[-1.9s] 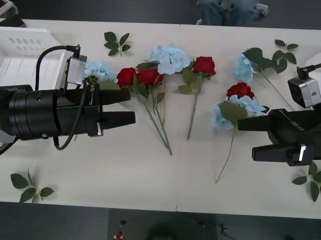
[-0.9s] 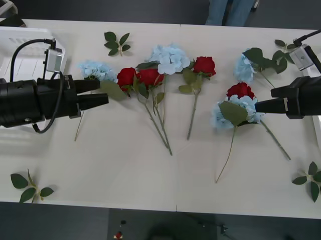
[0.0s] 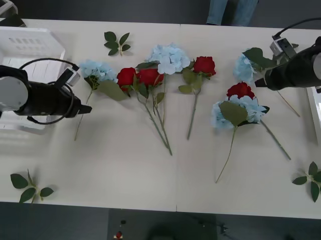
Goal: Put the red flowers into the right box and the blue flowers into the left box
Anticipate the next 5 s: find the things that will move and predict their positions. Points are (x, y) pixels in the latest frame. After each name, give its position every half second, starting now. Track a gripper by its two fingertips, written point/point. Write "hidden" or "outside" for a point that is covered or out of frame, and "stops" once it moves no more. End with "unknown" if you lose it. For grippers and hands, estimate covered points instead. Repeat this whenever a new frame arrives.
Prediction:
blue hydrangea: (98, 86) (98, 86) (99, 86) (100, 87) (94, 85) (52, 66) (10, 47) (6, 61) (10, 79) stops
blue hydrangea: (257, 70) (257, 70) (257, 70) (257, 70) (257, 70) (255, 70) (254, 70) (257, 71) (261, 70) (263, 61) (256, 51)
robot's left gripper: (90, 108)/(74, 97) (105, 113)/(87, 103) (98, 107)/(91, 103) (92, 103)/(92, 103) (89, 99)/(89, 99) (55, 57)/(55, 57) outside outside (31, 81)/(2, 71) (107, 93)/(83, 86) (110, 103)/(88, 93)
robot's right gripper: (258, 83)/(281, 73) (252, 83)/(276, 73) (259, 80)/(279, 73) (272, 77)/(272, 77) (262, 81)/(272, 79) (255, 86)/(280, 80) (258, 89)/(270, 89) (264, 90)/(264, 90) (272, 96)/(272, 96) (266, 91)/(266, 91) (264, 73)/(264, 73)

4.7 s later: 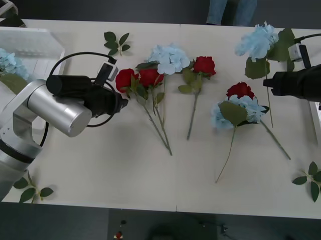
blue hydrangea: (264, 57) (250, 47) (236, 38) (199, 38) (175, 36) (173, 35) (164, 36) (148, 39) (91, 21) (23, 13) hidden
robot's left gripper: (125, 101)/(102, 90) (93, 96)/(73, 85) (101, 117)/(98, 105) (152, 138)/(154, 126) (169, 134)/(170, 121) (187, 123)/(186, 116) (193, 112)/(193, 112) (182, 105)/(182, 105) (104, 73)/(104, 73) (9, 57)/(9, 57) outside
robot's right gripper: (265, 82)/(265, 82) (258, 72)/(258, 72) (229, 70)/(229, 70) (186, 73)/(186, 73) (166, 69)/(166, 69) (166, 69)/(166, 69) (166, 69)/(166, 69) (163, 72)/(169, 64) (161, 74)/(172, 60) (201, 84)/(209, 74) (260, 103)/(276, 103)

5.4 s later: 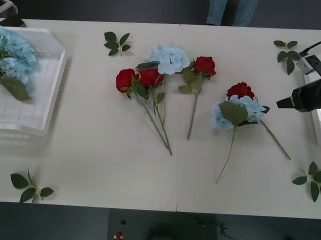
blue hydrangea: (235, 122) (235, 122) (231, 121) stops
red rose: (251, 109) (251, 109) (251, 109) (251, 109) (252, 107) (254, 99) (256, 92) (259, 80) (265, 63) (272, 55) (298, 47)
red rose: (136, 96) (136, 96) (136, 96) (136, 96) (137, 96) (138, 94) (140, 92) (134, 89) (118, 87) (113, 110) (105, 117)
red rose: (155, 97) (155, 97) (155, 97) (155, 97) (155, 97) (154, 96) (154, 96) (148, 94) (135, 93) (136, 106) (136, 109)
robot's left gripper: outside (26, 86)/(8, 80) (96, 77)/(75, 79) (136, 101)/(113, 99) (160, 102)/(138, 101) (154, 105)/(135, 103) (141, 108)/(141, 107) (146, 97)/(145, 97) (123, 98)/(122, 98) (125, 90)/(107, 94) (110, 94)/(83, 94)
robot's right gripper: (280, 104)/(303, 94) (267, 112)/(289, 99) (247, 113)/(268, 104) (240, 114)/(261, 105) (251, 110)/(254, 109) (254, 109)/(254, 109) (248, 101)/(248, 101) (257, 79)/(257, 79) (260, 67)/(260, 67) (261, 60)/(261, 60) (299, 55)/(299, 55)

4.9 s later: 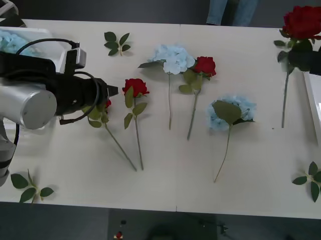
red rose: (105, 117) (105, 116) (105, 116) (107, 114) (111, 109) (116, 104) (108, 59) (123, 55) (139, 57) (154, 58) (160, 59)
robot's left gripper: (116, 90)/(89, 93) (99, 110)/(73, 110) (104, 123)/(78, 122) (114, 118)/(95, 117) (105, 118)/(104, 118) (116, 109)/(116, 109) (112, 69)/(112, 69) (131, 72)/(131, 72) (174, 76)/(174, 76) (174, 71)/(174, 71) (174, 71)/(174, 71)
robot's right gripper: (288, 53)/(288, 53) outside outside outside outside (301, 90)/(320, 89) (267, 107)/(289, 107) (245, 123)/(272, 124) (221, 137)/(249, 139) (211, 130)/(237, 136) (217, 121)/(244, 128)

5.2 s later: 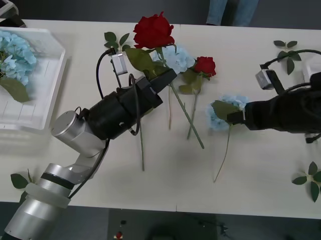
red rose: (160, 59) (168, 64) (175, 64) (182, 64) (193, 57) (204, 51) (215, 44) hidden hidden hidden hidden
robot's left gripper: (174, 71)/(174, 71) (182, 76)/(182, 76) (193, 73)/(193, 73) (199, 77)/(199, 77) (199, 77)/(199, 77) (195, 78)/(188, 78) (140, 92)/(136, 88) (112, 99)/(103, 95) (146, 95)/(125, 90) (155, 108)/(132, 104) (151, 114)/(128, 110)
robot's right gripper: (230, 118)/(254, 115) (237, 140)/(243, 130) (219, 152)/(220, 135) (198, 153)/(202, 135) (197, 145)/(198, 143) (197, 144)/(197, 144) (229, 113)/(229, 113) outside outside outside outside

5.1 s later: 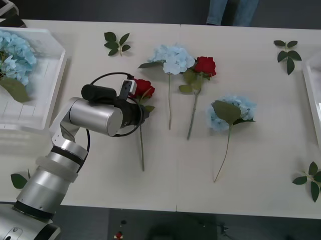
blue hydrangea: (229, 121) (229, 121) (229, 121) (229, 121) (229, 121) (229, 121) (227, 121) (225, 120) (229, 119) (229, 118) (227, 115)
red rose: (141, 109) (140, 106) (139, 103) (127, 97) (116, 99) (109, 105) (109, 107) (110, 107) (115, 105) (123, 102) (118, 90)
robot's left gripper: (148, 113)/(128, 110) (137, 114)/(137, 114) (139, 110)/(139, 110) (136, 83)/(136, 83) (124, 97)/(115, 97) (116, 108)/(94, 105) (110, 109)/(86, 103) (124, 111)/(103, 104) (115, 108)/(112, 107) (127, 100)/(127, 100) (122, 85)/(122, 85)
robot's right gripper: outside (317, 96)/outside (256, 101)/(265, 106) (237, 119)/(243, 121) (234, 108)/(229, 118) (242, 125)/(246, 131) (222, 135)/(239, 149) (202, 129)/(222, 139) (207, 125)/(226, 136) (213, 128)/(223, 133) (218, 129)/(218, 129)

